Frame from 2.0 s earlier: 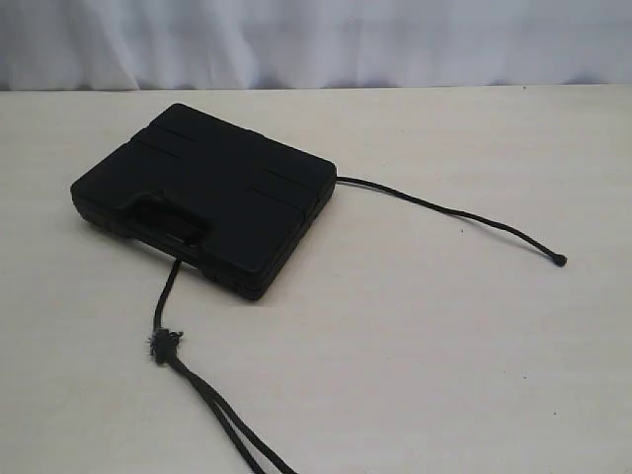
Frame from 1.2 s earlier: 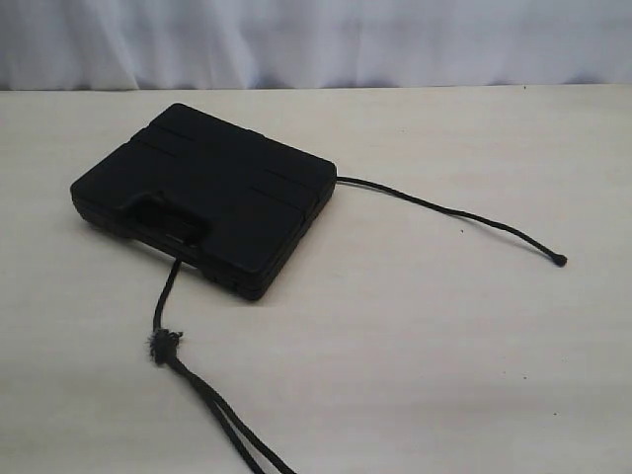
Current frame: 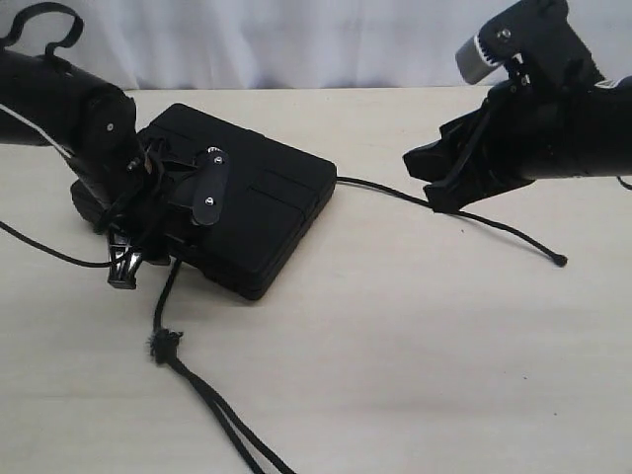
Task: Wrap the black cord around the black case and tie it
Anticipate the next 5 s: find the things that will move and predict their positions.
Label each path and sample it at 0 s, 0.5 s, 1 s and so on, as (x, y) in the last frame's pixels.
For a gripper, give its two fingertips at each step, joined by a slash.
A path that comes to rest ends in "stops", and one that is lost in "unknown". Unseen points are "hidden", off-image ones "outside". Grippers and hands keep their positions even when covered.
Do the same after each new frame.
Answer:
black plastic case: (203, 199) (208, 194) (209, 178) (210, 163) (210, 157) (210, 157) (210, 155) (204, 146) (209, 133) (218, 118) (218, 118)
black cord with loop: (286, 301) (287, 299) (277, 297) (267, 296) stops
robot's left gripper: (172, 222)/(162, 265) (187, 243)/(180, 259) (175, 183)/(167, 202) (172, 141)/(165, 163) (177, 132)/(170, 154) (178, 130)/(171, 153) (179, 130)/(172, 154) (125, 47)/(116, 117) (113, 272)/(82, 319) (172, 345)/(141, 383) (195, 380)/(162, 416)
robot's right gripper: (406, 166)/(441, 138) (407, 161)/(444, 133) (425, 124)/(463, 86) (346, 146)/(404, 82) (298, 213)/(333, 139) (238, 191)/(269, 120) (237, 186)/(257, 133) (239, 187)/(262, 136) (247, 169)/(278, 122) stops

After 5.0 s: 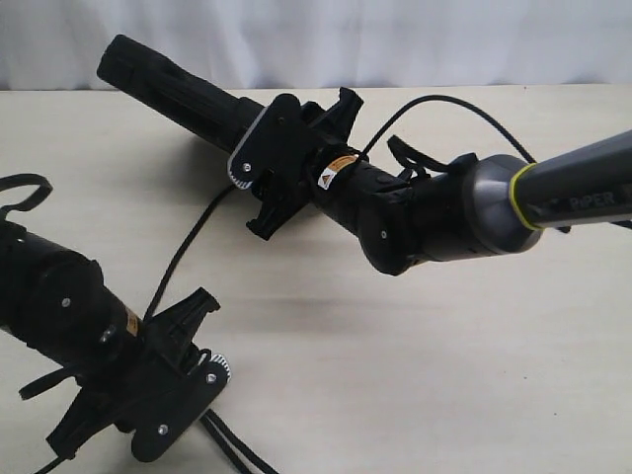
black plastic case: (218, 118) (220, 118) (246, 107) (263, 109) (271, 118) (269, 119) (267, 121) (263, 124) (255, 130) stops
black cord with loop: (269, 293) (281, 266) (241, 198) (232, 167) (243, 162) (250, 167) (257, 171) (264, 171) (272, 155) (275, 148) (275, 148)
robot's left gripper: (195, 380)/(162, 416) (180, 346)/(178, 349) (31, 232)/(32, 235) (98, 201)/(100, 202) (110, 184)/(112, 186) (146, 198)/(147, 200) (176, 161)/(177, 162) (196, 185)/(197, 185) (206, 143)/(208, 144) (215, 131)/(216, 131) (215, 130)/(216, 131)
robot's right gripper: (249, 165)/(281, 120) (249, 166)/(282, 121) (264, 145)/(307, 111) (268, 137)/(314, 109) (265, 135)/(312, 108) (267, 136)/(314, 111) (267, 143)/(312, 113) (266, 151)/(308, 116) (265, 161)/(304, 122) (223, 182)/(300, 127) (266, 1)/(339, 22)

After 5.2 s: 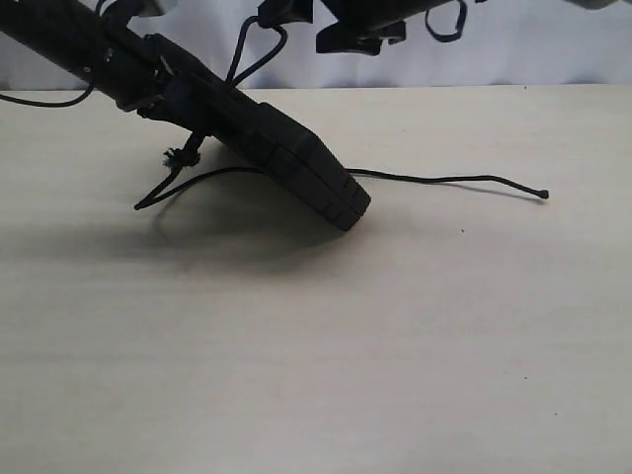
black plastic case: (255, 134) (255, 134) (243, 163) (229, 213) stops
black cord with loop: (275, 148) (275, 148) (281, 147) (297, 152) (299, 155) stops
robot's left gripper: (215, 130)/(216, 131) (215, 130)/(216, 131) (168, 112)/(184, 130) (216, 63)/(235, 71) (244, 63)/(245, 64) (246, 74)/(247, 74) (251, 79)/(252, 80) (241, 73)/(242, 73) stops
robot's right gripper: (259, 21)/(309, 46) (260, 49)/(271, 57) (263, 28)/(266, 30) (260, 35)/(263, 37) (291, 59)/(294, 60) (296, 104)/(299, 104) (308, 115)/(315, 115) (350, 77)/(395, 78) (441, 153)/(487, 171) (454, 171)/(483, 204) (469, 164)/(488, 192)

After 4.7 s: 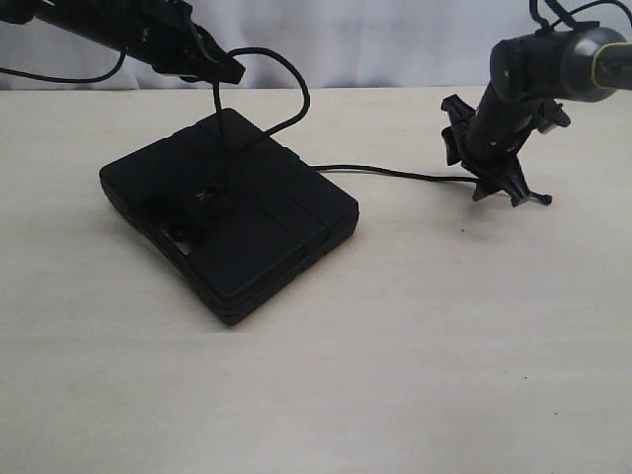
black cord with loop: (298, 159) (296, 158) (282, 150) (267, 142) (255, 138) (246, 143) (233, 140) (221, 132) stops
robot's left gripper: (242, 75)/(243, 75) (243, 75)/(244, 76) (241, 77)/(242, 77) (222, 82)/(223, 83) (210, 76)/(210, 76) (213, 74)/(213, 75) (213, 75)/(220, 87) outside outside outside (169, 29)/(191, 39)
robot's right gripper: (456, 163)/(481, 198) (477, 176)/(479, 180) (465, 94)/(469, 95) (364, 89)/(367, 87) (326, 101)/(327, 97) (299, 128)/(299, 124) (258, 109)/(259, 105) (228, 81)/(230, 78) (222, 80)/(223, 77) (225, 76)/(226, 74) (225, 76)/(227, 73)

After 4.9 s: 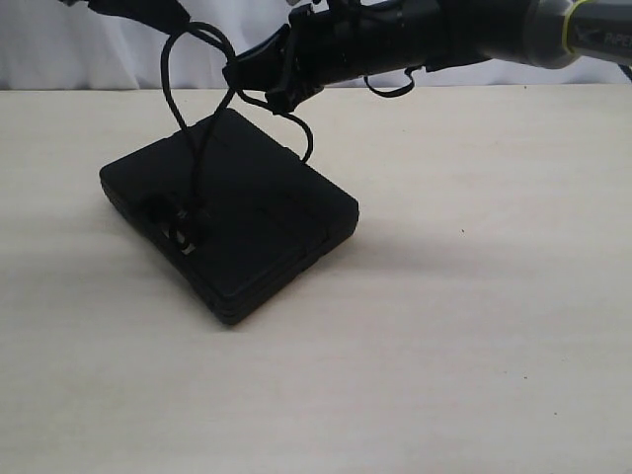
black plastic case: (229, 213) (229, 213) (229, 213) (229, 213) (229, 213) (229, 213) (229, 213) (240, 217) (256, 221) (276, 225) (278, 225)
black cord with loop: (218, 129) (219, 129) (224, 132) (249, 148) (275, 165) (276, 164) (276, 164) (274, 163) (276, 161) (296, 160) (300, 160)
robot's left gripper: (166, 19)/(189, 31) (185, 35)/(195, 38) (199, 20)/(209, 24) (201, 23)/(201, 23) outside outside outside outside (107, 70)/(146, 94) (158, 192)/(198, 194) (173, 225)/(213, 222)
robot's right gripper: (225, 76)/(227, 73) (225, 76)/(227, 73) (225, 76)/(227, 73) (221, 80)/(232, 69) (317, 30)/(348, 5) (297, 110)/(322, 75) (314, 140)/(336, 110) (320, 132)/(323, 129) (328, 94)/(331, 92) (366, 88)/(370, 87) (366, 89)/(369, 87)

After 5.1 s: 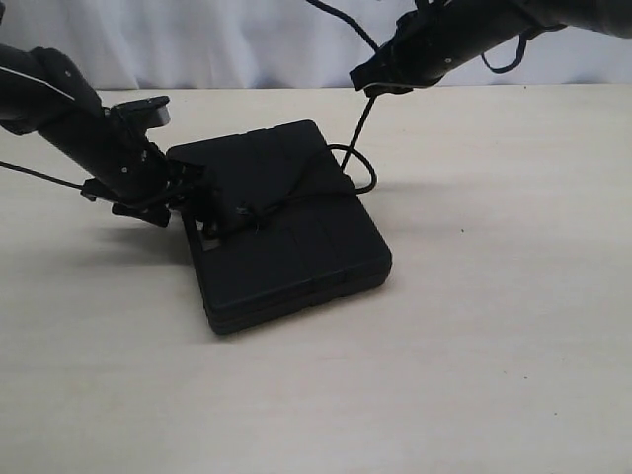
black plastic case: (278, 225) (241, 198) (221, 187) (227, 203) (230, 214) (233, 209) (251, 200) stops
black cord with loop: (300, 160) (295, 151) (306, 149) (335, 163) (346, 176) (348, 172) (362, 164) (370, 172) stops
robot's left gripper: (173, 222)/(212, 219) (180, 193)/(198, 189) (135, 157)/(151, 152) (147, 191)/(161, 187) (150, 198)/(164, 193) (155, 194)/(168, 189) (137, 137)/(169, 127) (142, 128)/(143, 128) (93, 238)/(93, 238) outside outside
robot's right gripper: (366, 89)/(369, 88) (404, 97)/(407, 97) (488, 121)/(491, 121) (513, 174)/(516, 175) (521, 198)/(524, 199) (521, 185)/(525, 186) (528, 144)/(533, 146) (570, 160)/(609, 163) outside outside outside

